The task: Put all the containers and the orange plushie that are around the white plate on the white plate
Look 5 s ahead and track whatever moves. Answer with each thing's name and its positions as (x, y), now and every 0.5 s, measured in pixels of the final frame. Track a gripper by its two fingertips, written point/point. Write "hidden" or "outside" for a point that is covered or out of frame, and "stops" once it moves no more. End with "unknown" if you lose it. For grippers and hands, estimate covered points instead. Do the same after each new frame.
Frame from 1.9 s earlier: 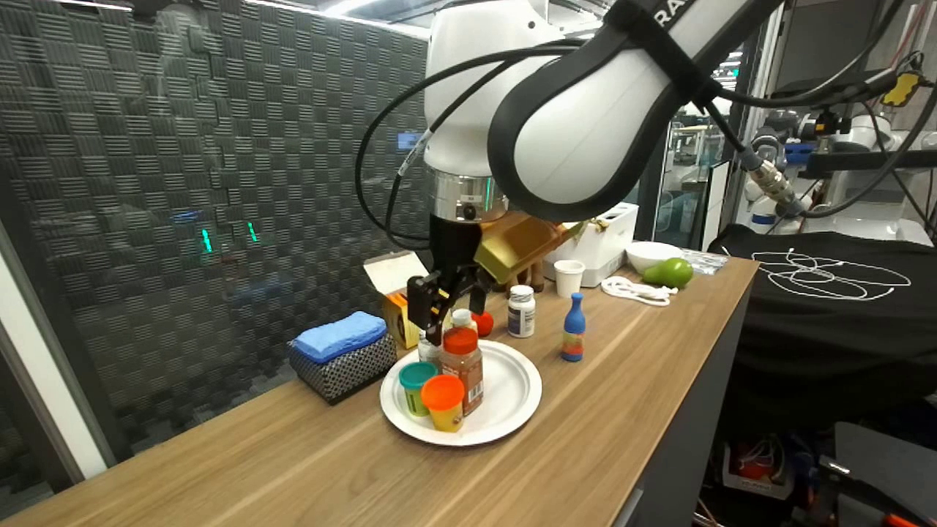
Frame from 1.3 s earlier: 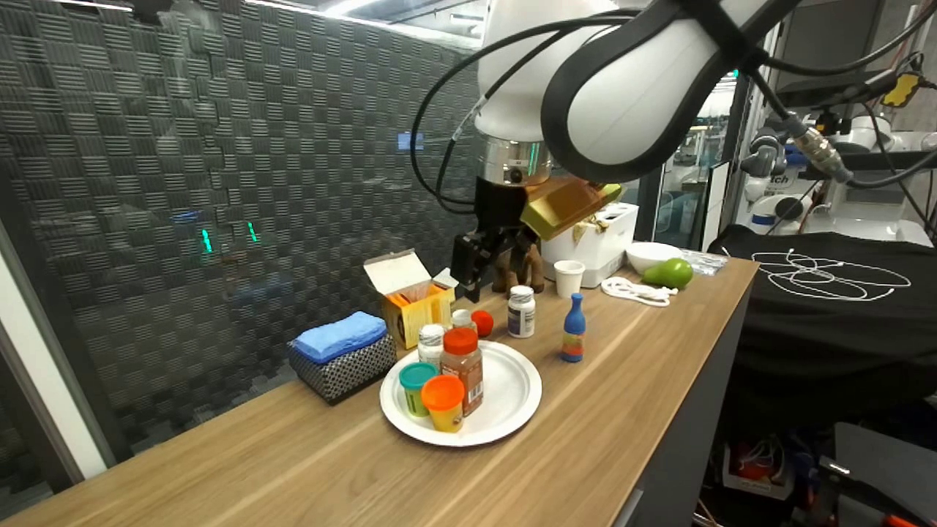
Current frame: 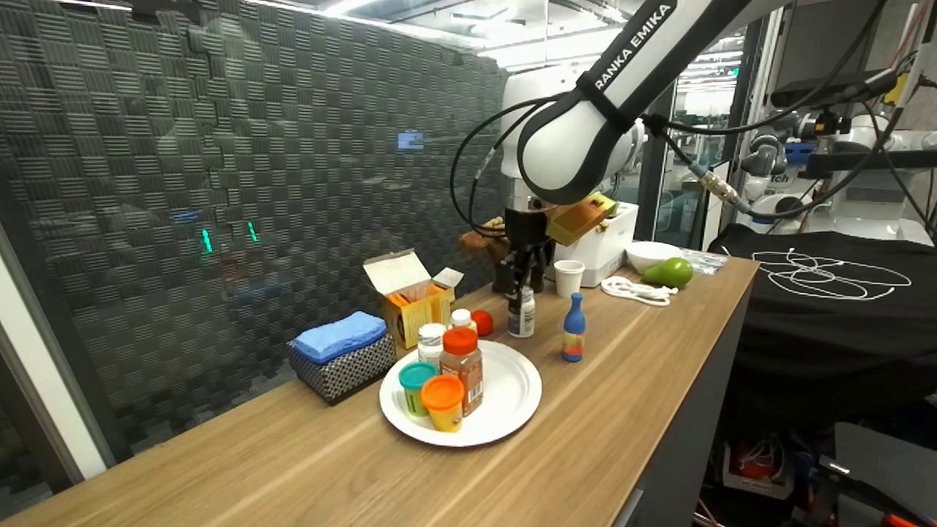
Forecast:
white pill bottle with purple label: (521, 312) (518, 312) (516, 321) (518, 335) (523, 358) (526, 372) (511, 376) (500, 378) (498, 382) stops
gripper: (536, 293)/(517, 309) (528, 295)/(516, 308) (526, 299)/(511, 314) (532, 303)/(513, 320) (539, 341)/(518, 357) (544, 346)/(524, 360) (526, 353)/(506, 367) (515, 362)/(497, 378) (512, 363)/(491, 382) (509, 323)/(464, 351) (518, 279)/(465, 286)

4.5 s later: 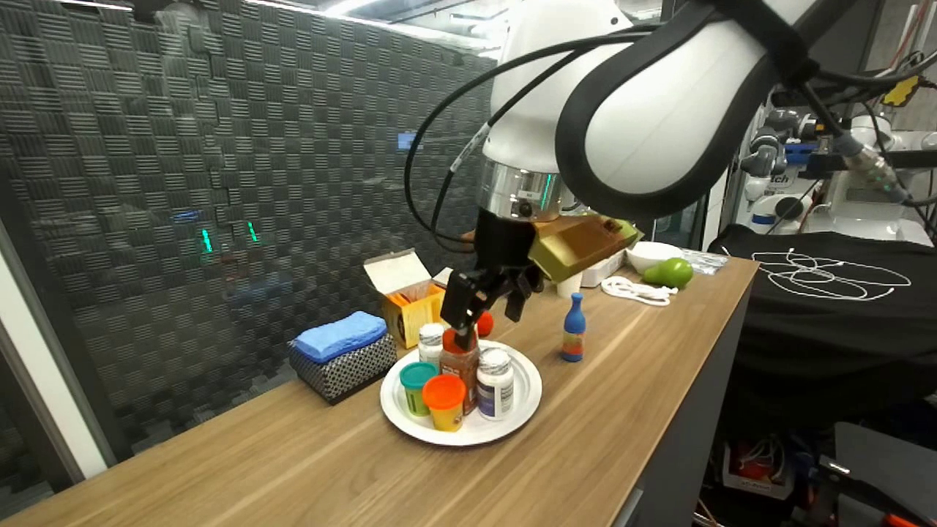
round orange plushie: (480, 324) (480, 324) (480, 324) (480, 324) (480, 324) (480, 324) (480, 324) (480, 322) (480, 319) (478, 297) (484, 303)
gripper: (509, 319)/(463, 346) (518, 276)/(465, 282) (517, 258)/(464, 258) (519, 267)/(467, 267) (520, 293)/(471, 297) (513, 297)/(466, 305) (510, 309)/(466, 320) (503, 317)/(464, 327) (493, 320)/(470, 326) (493, 296)/(470, 300) (497, 308)/(471, 312)

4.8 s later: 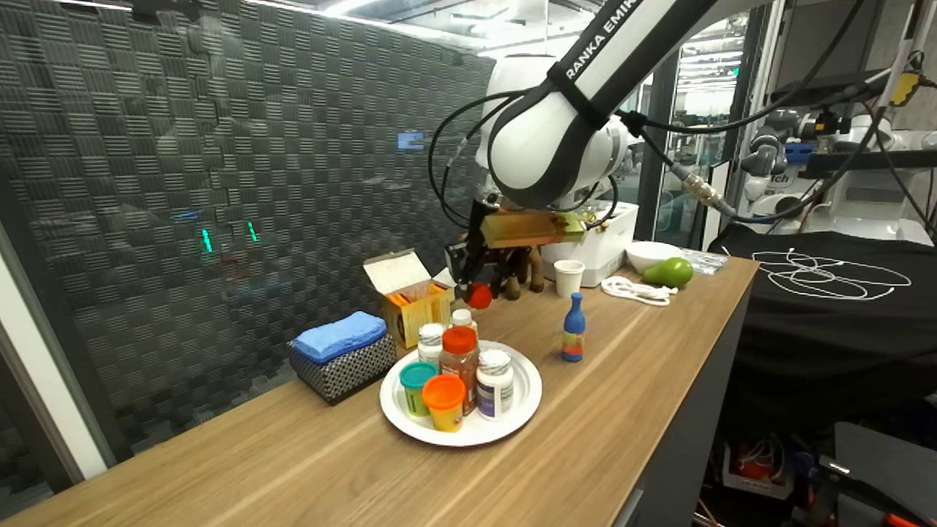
round orange plushie: (477, 296) (493, 314) (504, 319) (511, 342) (508, 379) stops
gripper: (492, 297)/(467, 301) (508, 314)/(481, 318) (519, 320)/(491, 323) (527, 341)/(498, 346) (534, 332)/(481, 341) (535, 289)/(485, 294) (569, 237)/(521, 241) (597, 256)/(548, 265) (597, 283)/(549, 294) (597, 294)/(550, 305) (586, 300)/(558, 307)

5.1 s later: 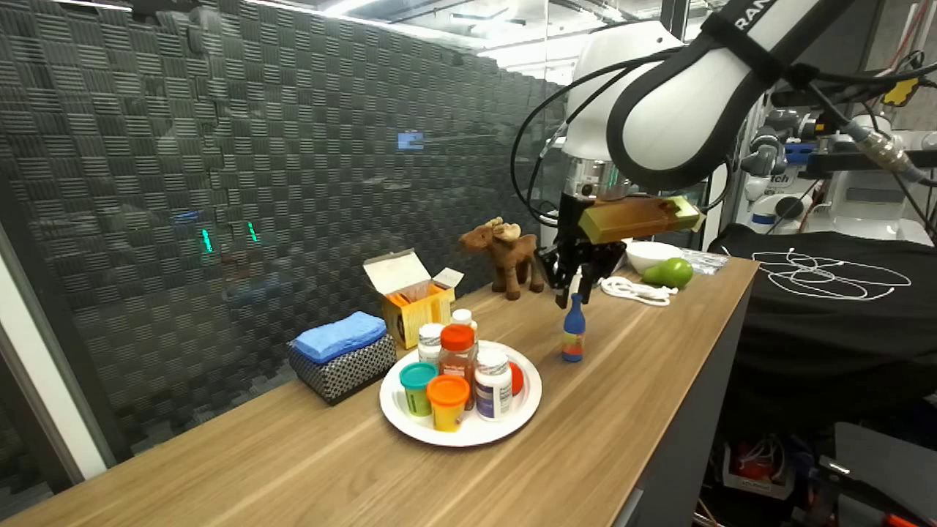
blue toy bottle: (574, 329) (574, 325) (537, 288) (502, 312) (485, 328) (489, 338) (493, 353) stops
gripper: (583, 302)/(561, 306) (582, 297)/(571, 299) (543, 260)/(533, 261) (505, 290)/(494, 291) (488, 297)/(478, 300) (495, 310)/(485, 313) (498, 323)/(489, 327) (498, 325)/(489, 329) (497, 325)/(486, 330) (506, 318)/(473, 333) (498, 279)/(452, 294)

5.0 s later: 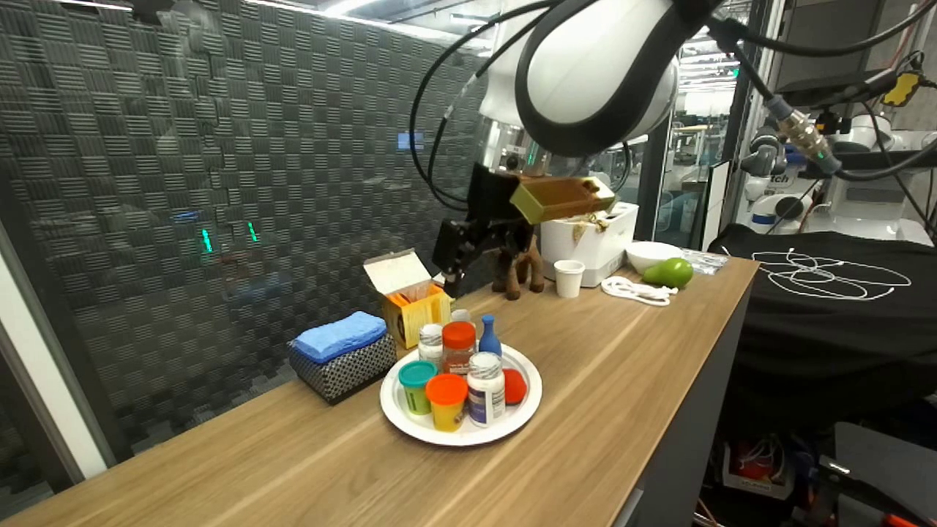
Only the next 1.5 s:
gripper: (498, 279)/(452, 294) (476, 171)/(425, 174) (529, 95)/(473, 93) (624, 36)/(572, 6)

